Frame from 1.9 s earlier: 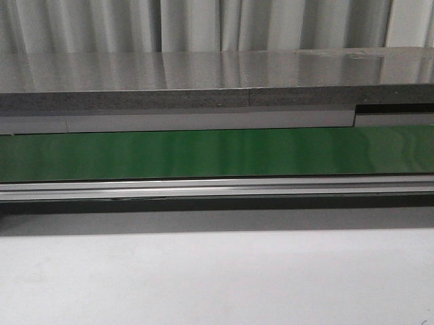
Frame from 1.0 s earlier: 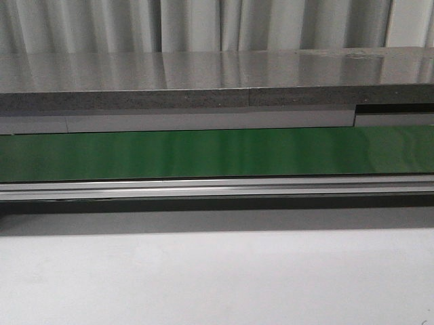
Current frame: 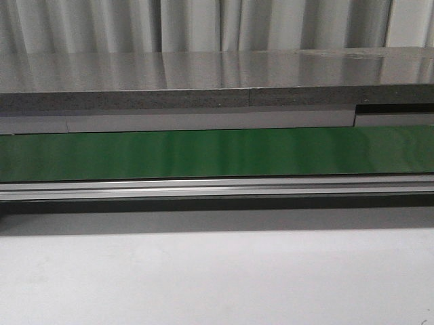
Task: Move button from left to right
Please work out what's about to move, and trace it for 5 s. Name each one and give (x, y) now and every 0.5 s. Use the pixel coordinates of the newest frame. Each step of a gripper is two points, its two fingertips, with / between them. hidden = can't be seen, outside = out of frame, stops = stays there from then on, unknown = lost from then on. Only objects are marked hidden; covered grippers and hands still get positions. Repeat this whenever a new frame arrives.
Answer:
black push button with yellow cap: hidden hidden hidden hidden hidden hidden (7, 145) (25, 146) (53, 146) (83, 146) (111, 145)

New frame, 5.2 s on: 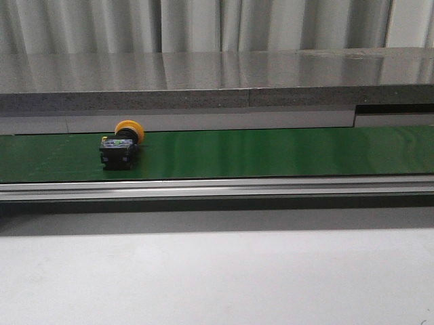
black push button with yellow cap: (121, 145) (149, 144) (172, 144) (195, 144) (219, 143) (246, 142) (273, 141) (297, 141) (323, 141) (335, 140) hidden
robot's right gripper: outside outside outside outside outside outside (357, 56)/(409, 62) (308, 114)/(353, 111) (308, 151)/(348, 145) (338, 140)/(364, 133) outside

